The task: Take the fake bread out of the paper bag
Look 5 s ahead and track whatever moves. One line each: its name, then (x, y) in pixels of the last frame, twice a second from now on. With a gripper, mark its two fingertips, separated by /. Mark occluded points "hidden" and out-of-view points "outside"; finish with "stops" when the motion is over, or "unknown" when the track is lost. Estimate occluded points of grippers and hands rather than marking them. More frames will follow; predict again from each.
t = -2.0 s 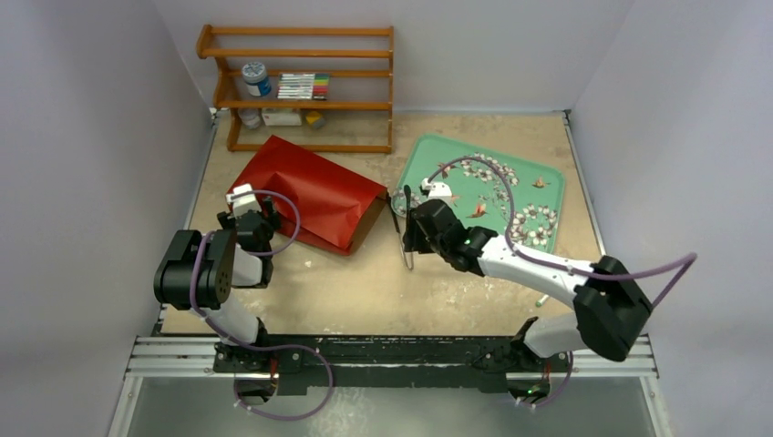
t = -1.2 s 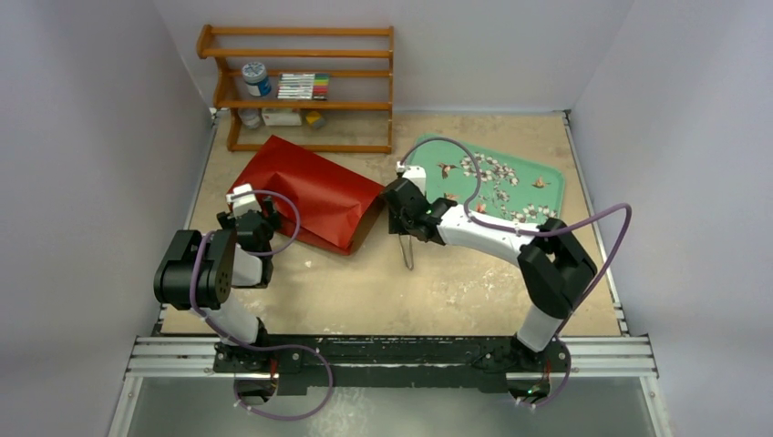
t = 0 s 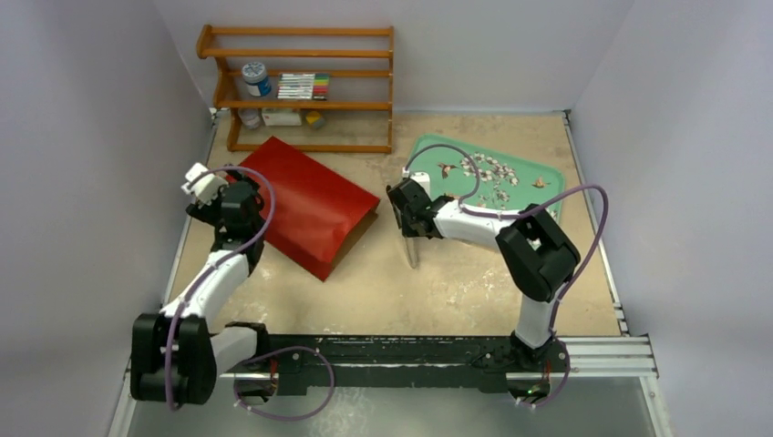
metal tongs with black tips: (406, 225) (406, 208) (391, 203) (378, 202) (370, 202) (362, 200) (355, 196) (347, 192) (362, 202) (393, 223) (395, 253)
robot's left gripper: (210, 200)/(234, 175) (237, 169)/(265, 147) (315, 163)/(342, 149) (337, 172)/(364, 160) (346, 171)/(350, 169) (331, 176)/(332, 175) (320, 183)/(321, 181) (314, 187)/(315, 186) (353, 176)/(358, 172) (344, 154)/(357, 145) (261, 144)/(273, 130)
robot's right gripper: (412, 229)/(412, 229) (415, 208)/(415, 208) (397, 208)/(397, 208) (384, 204)/(384, 204) (382, 200)/(383, 200) (382, 194)/(383, 194) (384, 192)/(384, 192) (386, 191)/(387, 191) (401, 207)/(402, 207) (409, 227)/(409, 227) (414, 267)/(414, 267)

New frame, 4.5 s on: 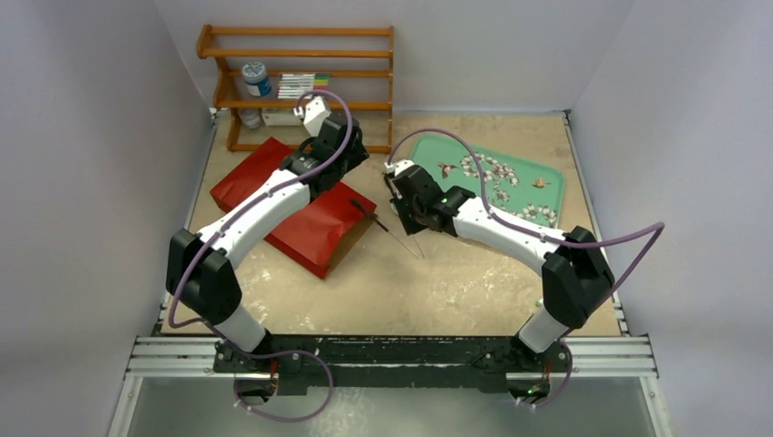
metal tongs with black tips: (393, 221) (394, 250) (394, 275) (375, 263) (360, 252) (360, 248) (360, 248) (358, 247) (354, 244) (350, 239) (347, 235)
robot's left gripper: (348, 156)/(361, 148) (262, 143)/(274, 129) (237, 171)/(249, 154) (218, 183)/(228, 166) (217, 190)/(228, 174) (212, 198)/(224, 181) (207, 200)/(219, 183) (203, 205)/(214, 189) (201, 199)/(212, 183) stops
robot's right gripper: (408, 223)/(408, 223) (414, 265)/(414, 265) (408, 278)/(408, 278) (384, 261)/(384, 261) (375, 250)/(375, 250) (373, 241)/(388, 233) (367, 258)/(386, 245) (366, 265)/(384, 254) (354, 256)/(368, 248) (349, 252)/(362, 245) (350, 249)/(363, 243)

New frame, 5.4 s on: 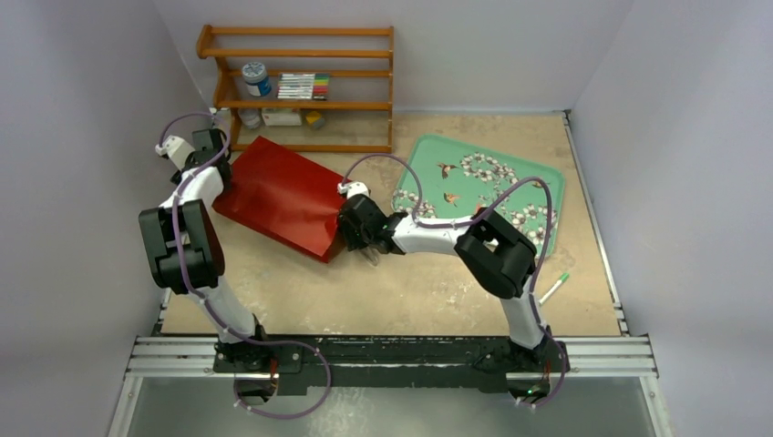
red paper bag: (290, 199) (289, 197) (291, 199) (303, 205) (311, 209) stops
metal tongs with black tips: (345, 232) (343, 226) (348, 230) (365, 239) (381, 263) (398, 286) (385, 281) (382, 280) (383, 280) (386, 273) (390, 264)
robot's left gripper: (201, 196)/(212, 181) (199, 197)/(211, 183) (200, 198)/(211, 183) (205, 196)/(216, 182) (223, 191)/(235, 178) (229, 189)/(241, 175) stops
robot's right gripper: (349, 239)/(362, 233) (351, 231)/(354, 230) (357, 235)/(358, 235) (371, 243)/(372, 242) (381, 263)/(382, 263) (399, 294)/(401, 293) (383, 289)/(390, 285) (378, 286)/(395, 279) (378, 282)/(390, 276) (382, 273)/(395, 265) (382, 260)/(397, 250)

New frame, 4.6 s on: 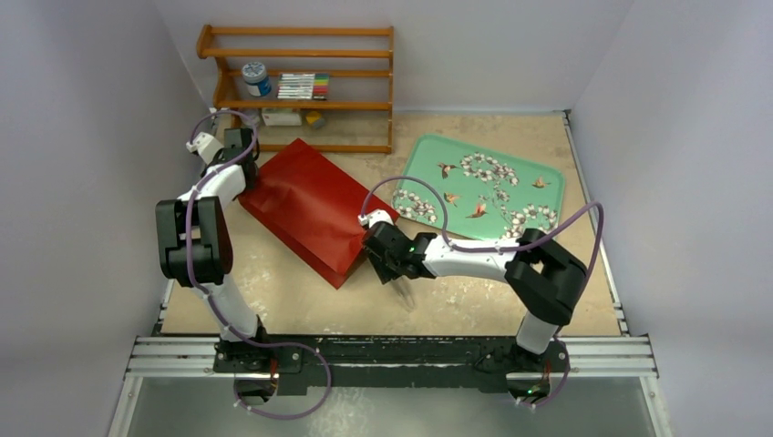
red paper bag: (314, 211) (314, 211) (314, 211) (314, 211) (314, 211) (316, 211) (318, 211) (322, 211) (326, 215) (331, 224) (333, 229)
metal tongs with black tips: (386, 270) (391, 262) (390, 262) (390, 262) (388, 261) (382, 256) (375, 251) (379, 249) (386, 254) (394, 273) (396, 281)
robot's left gripper: (230, 190)/(242, 176) (231, 190)/(243, 176) (232, 190)/(243, 175) (232, 190)/(243, 175) (232, 190)/(243, 175) (232, 190)/(243, 175) (232, 190)/(243, 175) (234, 190)/(245, 175) (239, 192)/(251, 178) (244, 191)/(256, 177) (247, 189)/(259, 175)
robot's right gripper: (383, 271)/(397, 263) (380, 259)/(395, 249) (374, 260)/(396, 245) (387, 269)/(410, 255) (386, 274)/(402, 264) (377, 268)/(391, 257) (370, 258)/(385, 247) (381, 254)/(382, 253) (388, 256)/(389, 255) (395, 290)/(397, 289) (396, 285)/(397, 284)

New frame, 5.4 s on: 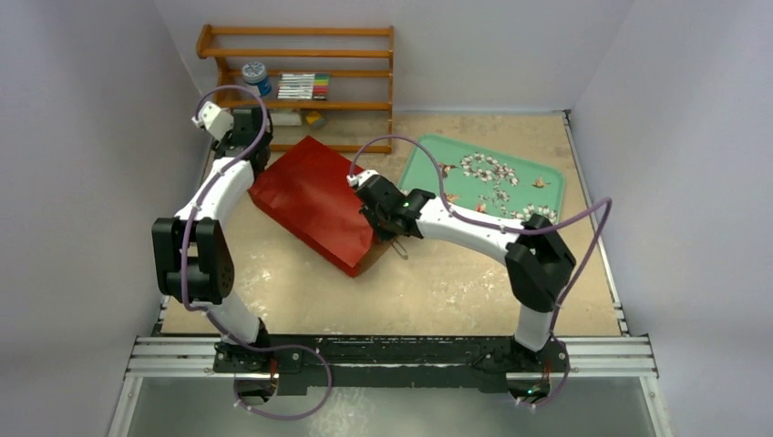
red paper bag: (326, 205) (338, 216) (339, 214) (335, 212) (324, 206) (319, 204) stops
metal tongs with black tips: (378, 226) (391, 239) (408, 261) (426, 286) (448, 290) (446, 272) (434, 223) (429, 212) (427, 215) (425, 218) (409, 245)
orange fake bread: hidden hidden hidden (392, 238) (416, 234) (430, 219) (433, 183) (431, 172) (427, 172) stops
robot's left gripper: (246, 154)/(257, 138) (302, 166)/(315, 155) (304, 163)/(317, 151) (298, 160)/(311, 147) (272, 163)/(283, 149) (263, 166)/(274, 151) (259, 167)/(270, 152) (244, 167)/(255, 149) (238, 170)/(249, 152) (231, 176)/(242, 158) (224, 178)/(234, 160)
robot's right gripper: (382, 232)/(384, 231) (397, 243)/(399, 242) (409, 263)/(411, 263) (430, 294)/(432, 293) (453, 295)/(455, 295) (447, 277)/(449, 277) (439, 222)/(441, 223) (415, 224)/(420, 225) (414, 228)/(425, 228) (419, 226)/(431, 227) (405, 244)/(415, 243)

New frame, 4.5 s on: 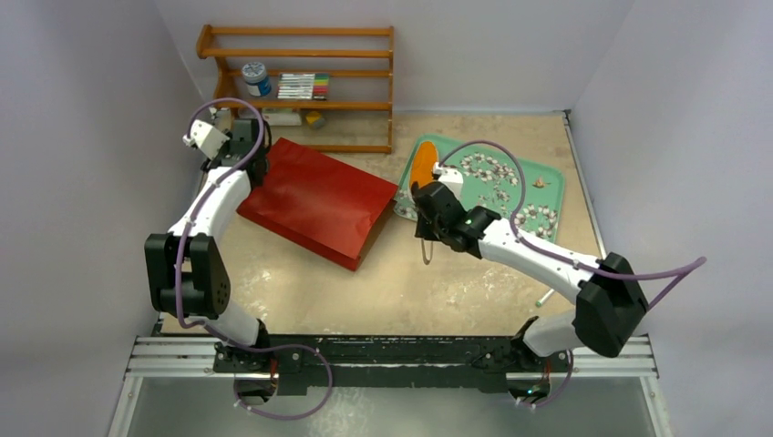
red paper bag: (316, 202) (314, 202) (314, 202) (314, 202) (300, 211) stops
metal tongs with black tips: (425, 218) (408, 246) (391, 257) (374, 264) (335, 267) (337, 273) (339, 282) (337, 282) (334, 281) (328, 272) (325, 267)
robot's left gripper: (231, 176)/(242, 158) (223, 179)/(233, 161) (214, 187)/(223, 169) (211, 186)/(220, 169) (218, 189)/(228, 174) stops
robot's right gripper: (419, 226)/(431, 227) (403, 248)/(413, 247) (407, 278)/(415, 276) (374, 274)/(381, 270) (327, 273)/(333, 268) (334, 282)/(340, 277) (337, 292)/(344, 286) (340, 291)/(349, 285) (333, 290)/(343, 283) (330, 280)/(343, 271) (328, 273)/(341, 264)

